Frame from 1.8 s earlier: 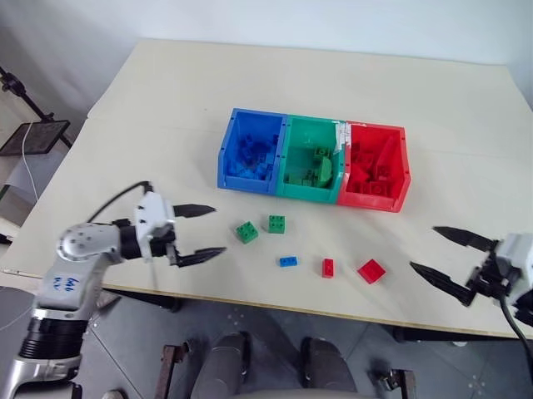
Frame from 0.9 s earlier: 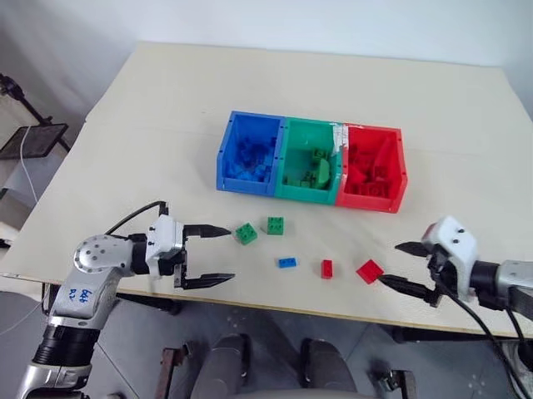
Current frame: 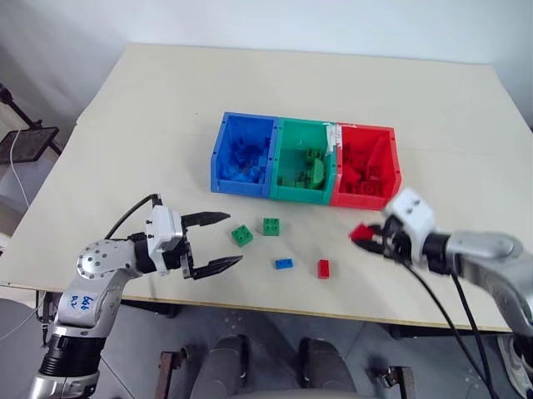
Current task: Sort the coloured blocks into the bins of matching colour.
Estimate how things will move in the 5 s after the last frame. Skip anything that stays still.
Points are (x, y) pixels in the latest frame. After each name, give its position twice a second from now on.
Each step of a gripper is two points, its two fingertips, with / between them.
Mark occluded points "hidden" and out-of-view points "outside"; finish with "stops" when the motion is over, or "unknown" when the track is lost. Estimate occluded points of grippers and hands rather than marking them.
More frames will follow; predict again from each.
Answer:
square red block: (362, 234) (367, 174) (365, 162) (357, 161) (357, 163) (359, 163) (360, 164) (358, 163) stops
narrow red block: (323, 269) (325, 270) (326, 269) (321, 268) (322, 269) (322, 272) (368, 190) hidden (411, 200) (407, 199) (406, 201)
left gripper: (231, 215)/(243, 257) (225, 203)/(241, 243) (229, 206)/(242, 246) (237, 217)/(245, 259) (229, 228)/(236, 270) (222, 234)/(230, 276) (254, 202)/(267, 243) (261, 192)/(276, 232) (243, 200)/(257, 240) (251, 204)/(262, 246) (259, 205)/(268, 249)
right gripper: (365, 227)/(351, 240) (383, 164)/(354, 182) (384, 175)/(360, 204) (376, 223)/(366, 262) (343, 249)/(342, 290) (321, 261)/(321, 281) (371, 185)/(356, 199) (394, 149)/(365, 169) (437, 155)/(405, 176) (421, 177)/(397, 200) (404, 193)/(389, 210)

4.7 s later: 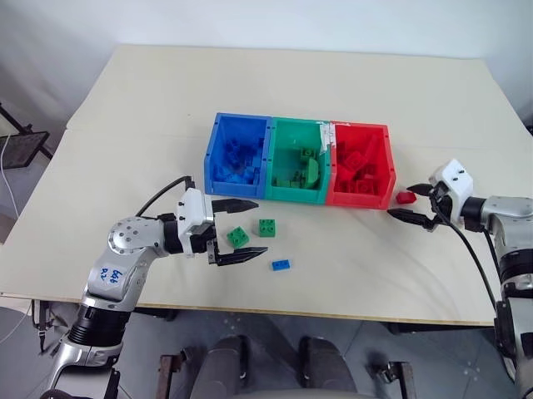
narrow red block: (406, 198) (406, 203) (397, 148) (377, 139) (377, 167) (371, 170) stops
small blue block: (281, 265) (283, 265) (282, 264) (283, 265) (284, 265) (281, 263) (282, 263) (285, 261) stops
left gripper: (259, 205)/(268, 249) (259, 205)/(268, 249) (251, 196)/(265, 237) (232, 191)/(249, 228) (211, 196)/(229, 232) (205, 213)/(218, 251) (258, 228)/(268, 269) (279, 242)/(285, 268) (280, 257)/(283, 263) (289, 239)/(288, 260) (296, 254)/(293, 274)
right gripper: (406, 189)/(386, 211) (402, 197)/(392, 208) (394, 139)/(382, 153) (376, 133)/(364, 155) (381, 171)/(369, 208) (397, 239)/(389, 278) (390, 234)/(383, 278) (389, 238)/(382, 283) (392, 241)/(384, 288) (390, 239)/(382, 284) (395, 243)/(387, 288)

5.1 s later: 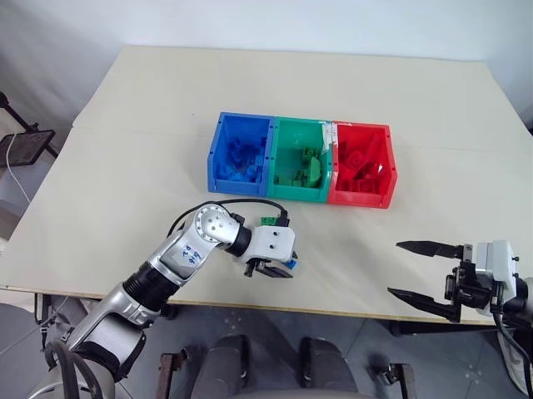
small blue block: (288, 262) (249, 237) (224, 183) (236, 150) (237, 154) (235, 156) (235, 156) (237, 156) hidden hidden hidden
square green block: hidden hidden (241, 234) (240, 235) (236, 236) (235, 237) (234, 237) (237, 237) (259, 213) (293, 175) (305, 153)
left gripper: (297, 257)/(293, 277) (257, 231)/(257, 242) (226, 177)/(230, 185) (235, 140)/(243, 147) (199, 154)/(215, 173) (160, 196)/(179, 227) (191, 221)/(210, 252) (223, 227)/(239, 249) (248, 206)/(261, 224) (282, 168)/(294, 187) (281, 150)/(297, 177)
right gripper: (396, 244)/(387, 288) (398, 225)/(384, 268) (401, 205)/(381, 244) (402, 183)/(373, 220) (387, 186)/(361, 225) (366, 209)/(354, 252) (364, 226)/(358, 270) (368, 231)/(360, 276) (383, 226)/(368, 268) (410, 218)/(383, 254) (416, 211)/(386, 245)

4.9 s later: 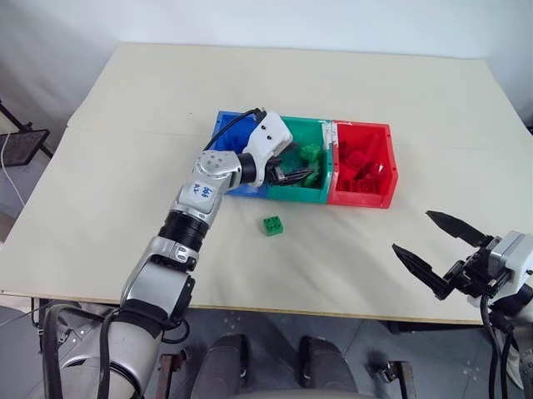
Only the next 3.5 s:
square green block: (310, 153) (283, 153) (278, 153) (281, 153) (281, 153) (286, 153) hidden (276, 151)
square green block: (273, 226) (269, 226) (268, 226) (270, 226) (272, 225) (286, 180) (301, 147) (284, 162)
left gripper: (299, 145)/(314, 171) (207, 168)/(228, 198) (155, 213)/(177, 244) (251, 212)/(261, 248) (268, 216)/(278, 236) (279, 174)/(293, 190) (303, 136)/(317, 153) (236, 166)/(249, 201)
right gripper: (426, 212)/(392, 244) (380, 208)/(360, 248) (353, 214)/(345, 258) (374, 224)/(362, 267) (385, 234)/(369, 276) (397, 219)/(375, 259) (426, 208)/(392, 239) (391, 198)/(366, 235)

